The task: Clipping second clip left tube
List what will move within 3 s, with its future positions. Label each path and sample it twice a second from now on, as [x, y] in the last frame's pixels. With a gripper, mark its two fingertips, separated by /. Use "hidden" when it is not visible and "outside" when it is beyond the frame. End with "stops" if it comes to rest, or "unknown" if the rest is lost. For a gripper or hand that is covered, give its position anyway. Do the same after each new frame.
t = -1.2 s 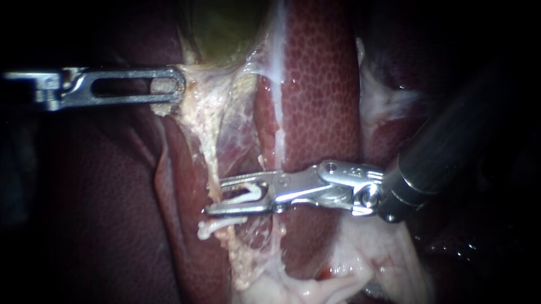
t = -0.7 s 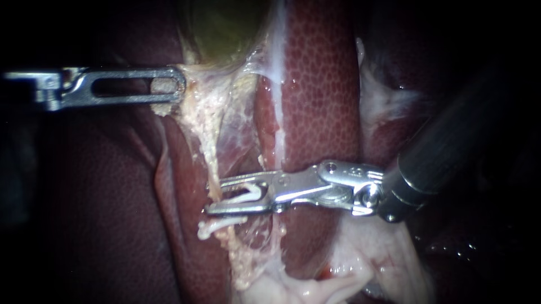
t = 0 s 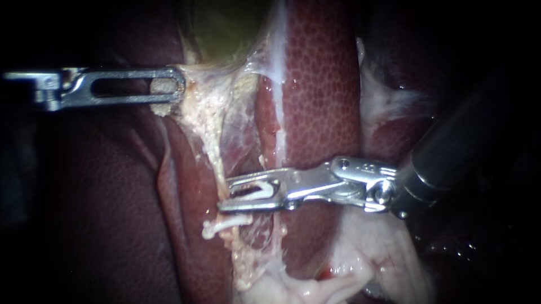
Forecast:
white surgical clip: [249, 192] [240, 195] [230, 206] [221, 218] [214, 225] stops
white surgical clip: [225, 225] [221, 225] [219, 228] [216, 232] stops
pale tissue tube: [222, 188] [216, 189] [215, 191] [213, 193] stops
right gripper: [222, 181]/[217, 208] [216, 177]/[212, 219] [205, 190]/[203, 231] [194, 202]/[193, 243] [187, 212]/[187, 249] [186, 219]/[186, 245] [184, 225]/[184, 241]

